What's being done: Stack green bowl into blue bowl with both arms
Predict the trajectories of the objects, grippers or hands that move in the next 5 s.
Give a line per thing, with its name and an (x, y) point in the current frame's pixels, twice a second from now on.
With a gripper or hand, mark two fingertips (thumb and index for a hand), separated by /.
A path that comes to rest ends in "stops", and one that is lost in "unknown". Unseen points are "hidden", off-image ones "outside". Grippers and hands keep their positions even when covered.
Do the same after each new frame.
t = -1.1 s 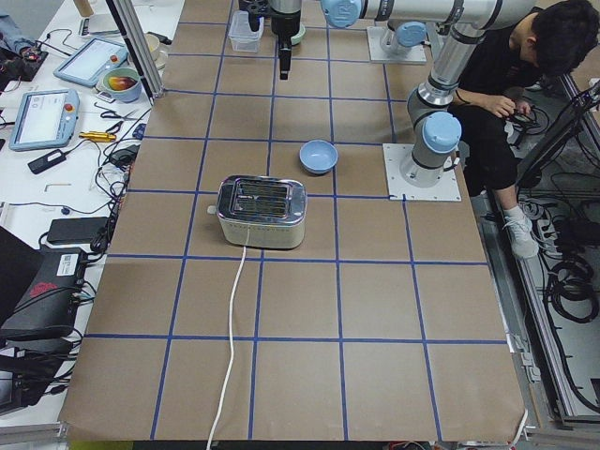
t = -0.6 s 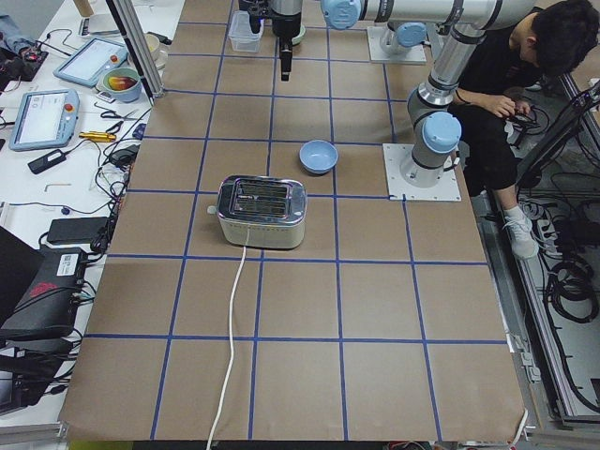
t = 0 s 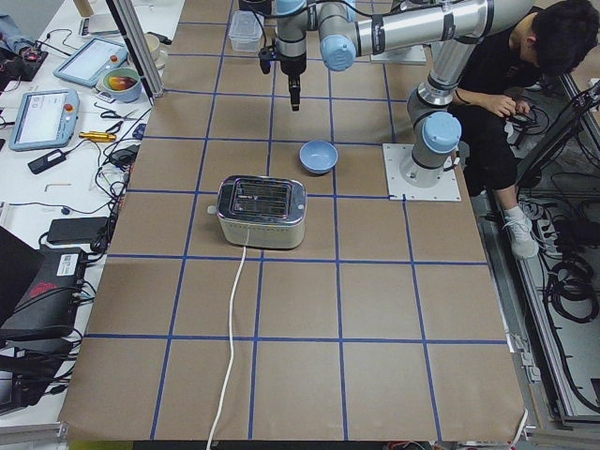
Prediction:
blue bowl: (319, 157) (319, 157) (319, 157) (313, 151) (300, 131) (284, 101) (275, 89) stops
green bowl: hidden hidden (290, 33) (290, 33) (296, 29) (306, 21) (307, 20) (302, 21) hidden hidden (262, 64)
hand on the right: (519, 107)/(523, 113) (519, 106)/(523, 113) (519, 106)/(522, 113) (518, 106)/(522, 112) (518, 106)/(522, 112) (518, 105)/(521, 112) (517, 105)/(521, 112) (517, 106)/(522, 112) (528, 92)/(533, 98) (538, 79)/(544, 84) outside
robot's left gripper: (297, 114)/(296, 96) (316, 142)/(314, 125) (323, 151)/(321, 139) (317, 149)/(317, 148) (294, 119)/(294, 118) (277, 85)/(277, 84) (274, 84)/(274, 83) (274, 82)/(274, 81) (268, 80)/(268, 66) (257, 99)/(259, 81) (273, 84)/(275, 65)
robot's right gripper: outside outside outside (285, 24)/(288, 14) (288, 35)/(291, 25) (290, 34)/(291, 31) (285, 22)/(286, 22) (279, 11)/(279, 10) (276, 15)/(276, 14) (271, 30)/(271, 30) (266, 57)/(266, 57)

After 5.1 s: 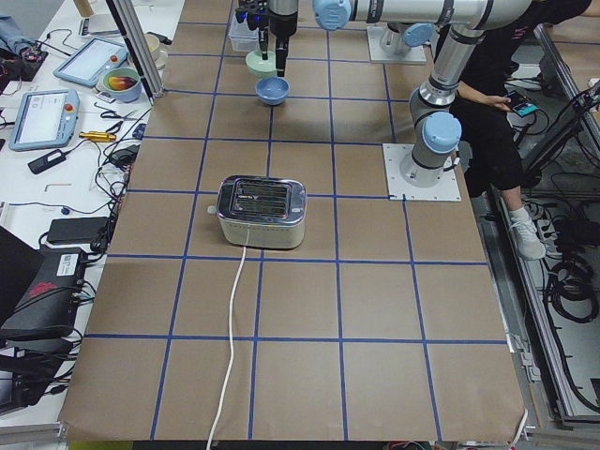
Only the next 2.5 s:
green bowl: (262, 64) (267, 74) (271, 82) stops
robot's right gripper: (267, 63)/(267, 62) (272, 75)/(272, 74) (274, 78)/(274, 77) (266, 59)/(269, 50) (273, 11)/(277, 0) outside

